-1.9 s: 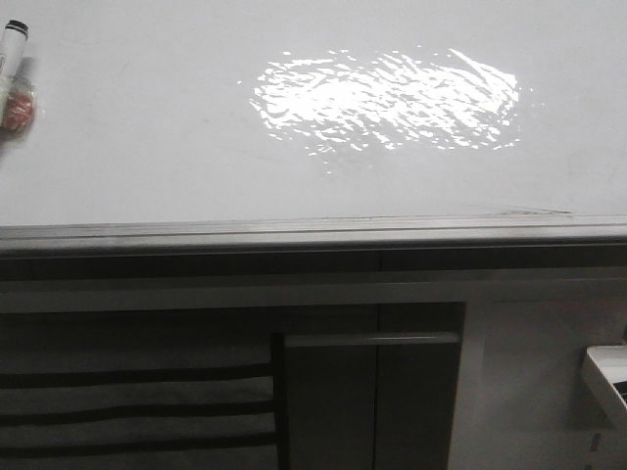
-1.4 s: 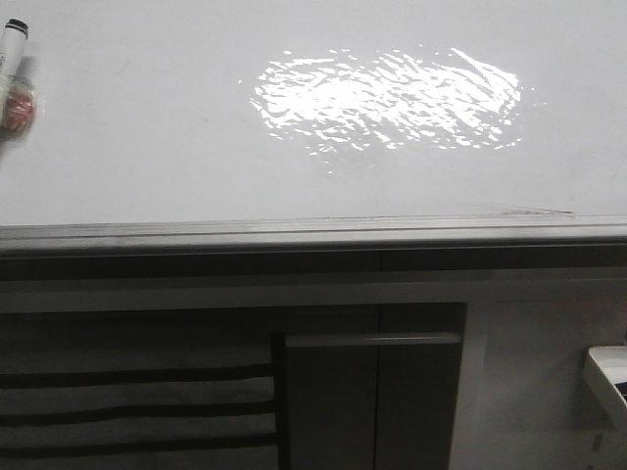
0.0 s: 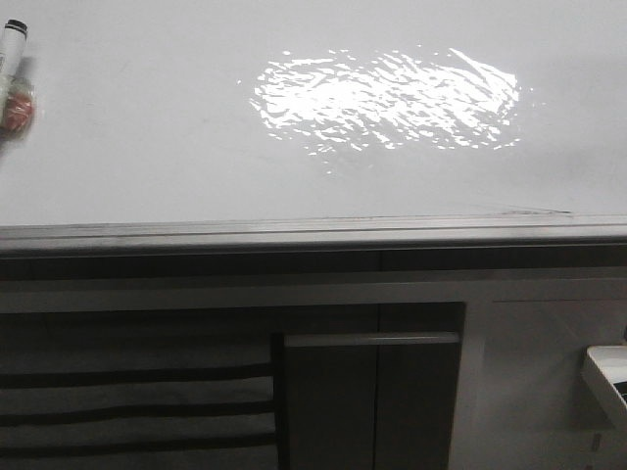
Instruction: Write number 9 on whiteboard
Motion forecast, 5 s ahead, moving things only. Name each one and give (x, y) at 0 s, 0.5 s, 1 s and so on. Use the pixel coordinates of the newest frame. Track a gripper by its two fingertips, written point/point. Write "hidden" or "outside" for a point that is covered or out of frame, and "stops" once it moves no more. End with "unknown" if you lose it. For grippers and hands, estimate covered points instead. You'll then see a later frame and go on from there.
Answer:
white marker with taped red magnet: (8, 92) (8, 92) (8, 92) (8, 92) (8, 91) (11, 84) (53, 60) (161, 33) (188, 38) (197, 41) (316, 26)
left gripper: outside outside outside outside (29, 178)/(2, 122) outside (24, 128)/(25, 97) (117, 113)/(130, 78) (130, 128)/(147, 92) (126, 130)/(140, 91) (123, 131)/(135, 90)
right gripper: outside outside outside outside outside outside outside outside (225, 8)/(286, 25) (234, 16)/(286, 22) (240, 22)/(286, 20)

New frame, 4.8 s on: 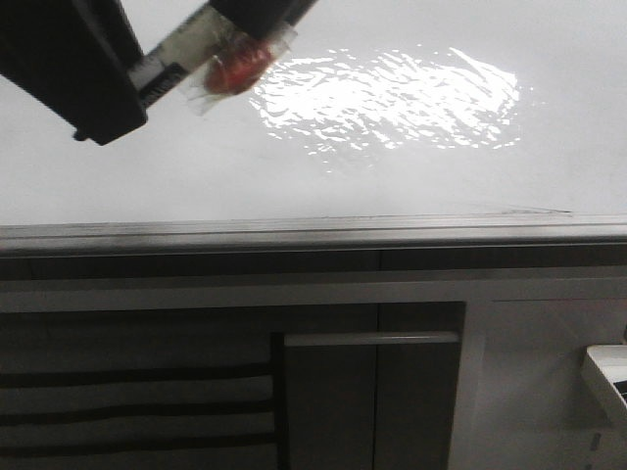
white marker with taped red magnet: (203, 43) (487, 1) (508, 32) (449, 56) (444, 61) (466, 48) (468, 31) (472, 27) (473, 26) (473, 23) (473, 20)
left gripper: (123, 131)/(135, 90) outside outside outside outside outside (261, 119)/(259, 57) (363, 114)/(357, 61) (406, 110)/(397, 61) (415, 108)/(406, 59) (417, 104)/(408, 55)
right gripper: (240, 22)/(286, 20) outside (528, 22)/(563, 28) (458, 45)/(490, 57) (452, 51)/(483, 61) (495, 38)/(525, 41) (528, 22)/(556, 14) (548, 20)/(576, 5) (551, 19)/(578, 4) (551, 16)/(578, 2) (564, 27)/(592, 6)

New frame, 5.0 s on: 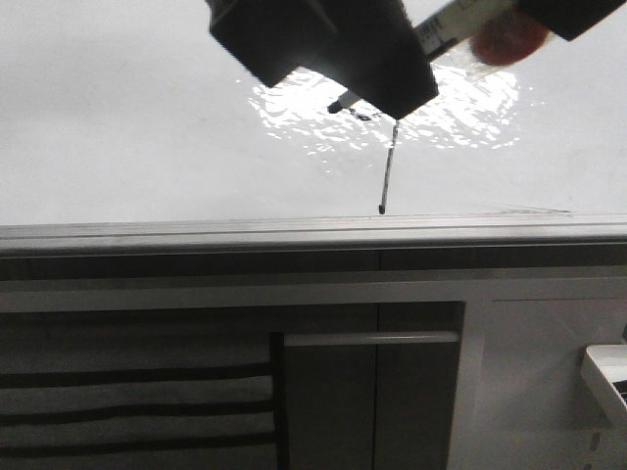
white marker with taped red magnet: (473, 20) (179, 43) (28, 86) (21, 78) stops
left gripper: (417, 104)/(408, 55) (147, 102)/(142, 64) (41, 86)/(20, 153) (34, 70)/(14, 138) (12, 27)/(2, 104) outside outside outside outside outside outside

